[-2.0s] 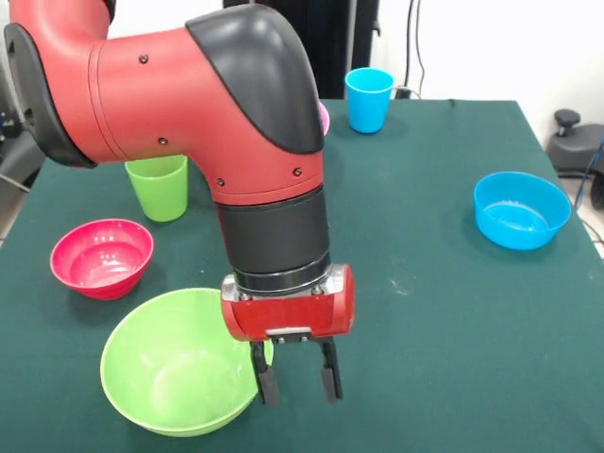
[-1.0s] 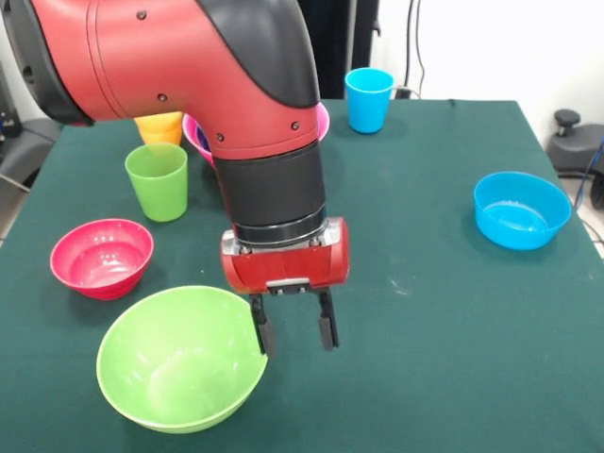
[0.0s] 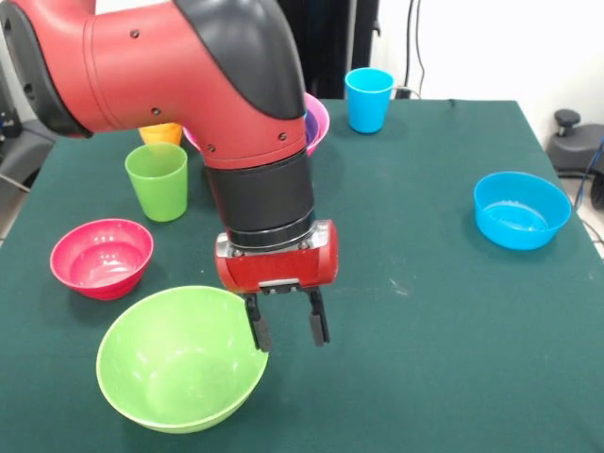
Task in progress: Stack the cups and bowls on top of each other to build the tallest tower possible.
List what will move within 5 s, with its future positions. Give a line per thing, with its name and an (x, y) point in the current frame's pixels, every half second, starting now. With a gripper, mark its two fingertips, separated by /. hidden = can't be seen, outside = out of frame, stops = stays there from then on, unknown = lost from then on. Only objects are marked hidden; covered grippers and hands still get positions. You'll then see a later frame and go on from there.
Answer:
green bowl: (182, 359) (171, 359) (181, 356) (193, 355) (186, 359) (179, 361) (177, 361) (177, 361) (166, 359) stops
gripper: (330, 342)/(286, 346) (312, 346)/(270, 350) (310, 350)/(268, 353) (326, 353)/(285, 358) (321, 353)/(281, 357) (303, 347)/(260, 351) (296, 339)/(251, 343) (321, 361)/(276, 364) (315, 367)/(271, 368) (270, 347)/(228, 346) (237, 363)/(193, 360)

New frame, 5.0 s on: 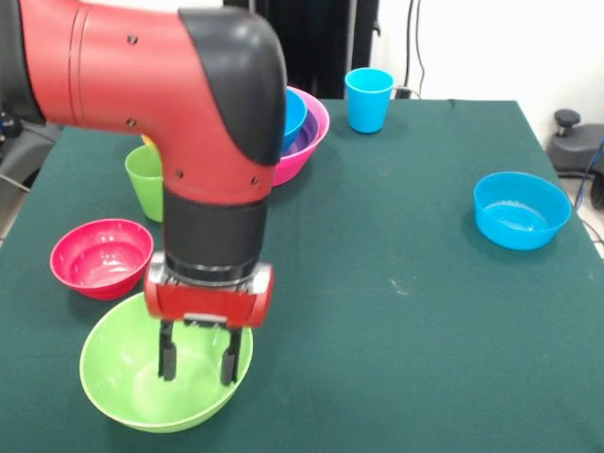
green bowl: (166, 359) (174, 363) (171, 362) (171, 362) (171, 362) (171, 362) (171, 362) (169, 363) (167, 365) (172, 366) (202, 354)
gripper: (228, 378)/(184, 374) (212, 409)/(171, 404) (203, 403)/(162, 397) (217, 370)/(174, 366) (209, 348)/(159, 343) (261, 347)/(210, 343) (319, 350)/(269, 348) (282, 362)/(237, 360) (258, 340)/(216, 338) (297, 348)/(256, 347) (304, 358)/(266, 357)

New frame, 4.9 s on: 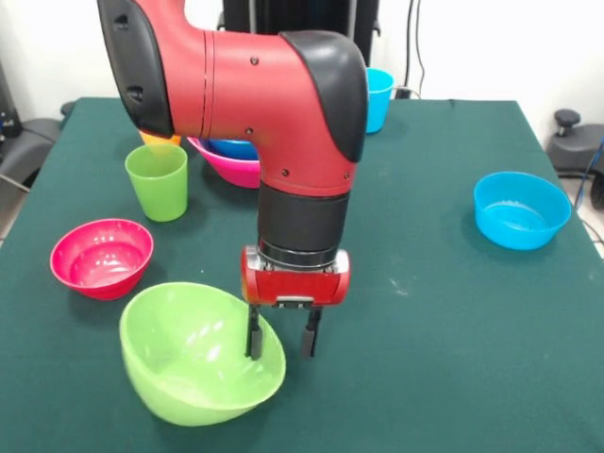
green bowl: (199, 354) (222, 356) (207, 372) (179, 352) (152, 272) (140, 235) (180, 223) (217, 194) (221, 141) (218, 70) (234, 57)
gripper: (304, 357)/(266, 357) (302, 362)/(264, 361) (288, 357)/(251, 356) (260, 339)/(256, 339) (238, 276)/(238, 276) (223, 236)/(223, 236) (273, 221)/(273, 221) (307, 191)/(307, 191) (297, 130)/(297, 130) (282, 57)/(282, 57) (303, 42)/(303, 42)

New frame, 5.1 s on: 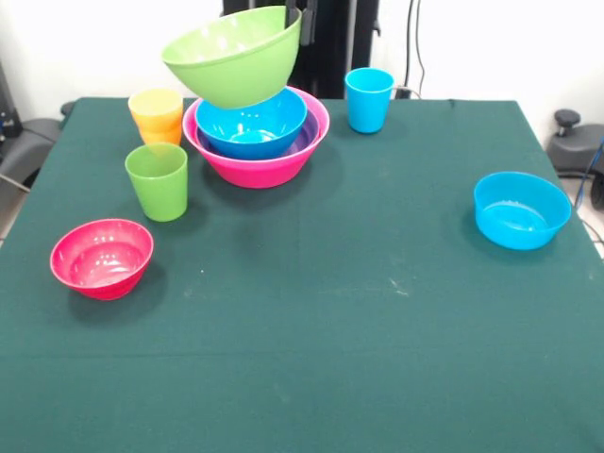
green bowl: (236, 57) (236, 59) (236, 67) (245, 87) (252, 108) (243, 110) (237, 107) (233, 99) stops
gripper: (303, 42)/(303, 42) (303, 43)/(303, 43) (301, 46)/(301, 46) (312, 69)/(312, 69) (317, 91)/(317, 91) (308, 94)/(308, 94) (295, 90)/(295, 90) (293, 81)/(293, 81) (297, 79)/(297, 79) (293, 79)/(293, 79) (292, 84)/(292, 84)

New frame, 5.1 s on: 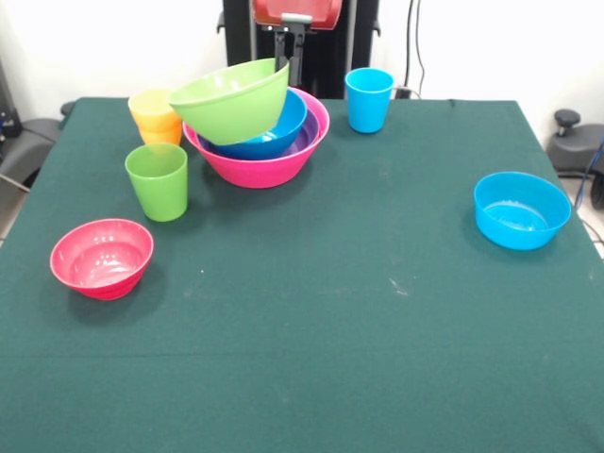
green bowl: (232, 101) (229, 96) (235, 100) (249, 112) stops
gripper: (292, 84)/(292, 84) (287, 79)/(287, 79) (299, 81)/(281, 80) (305, 76)/(273, 73) (295, 51)/(261, 47) (296, 20)/(259, 16) (323, 16)/(285, 13) (326, 33)/(287, 31) (338, 72)/(302, 73) (339, 118)/(305, 120) (300, 137)/(268, 139)

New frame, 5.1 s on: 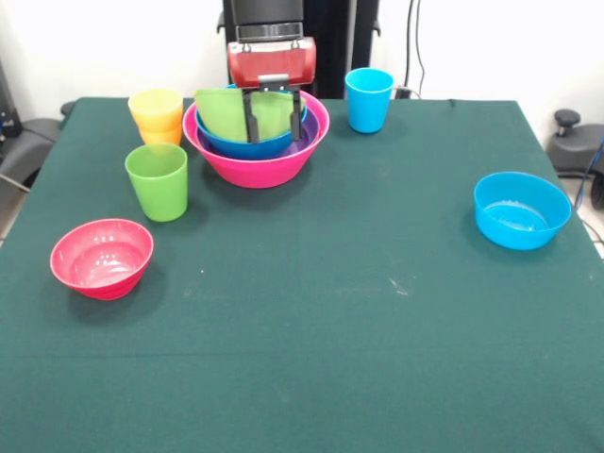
gripper: (296, 138)/(264, 141) (297, 138)/(265, 141) (291, 115)/(256, 117) (285, 84)/(247, 86) (311, 84)/(274, 86) (278, 41)/(241, 41) (305, 39)/(270, 40) (323, 68)/(291, 70) (321, 102)/(291, 105) (317, 115)/(288, 119) (313, 116)/(285, 119)

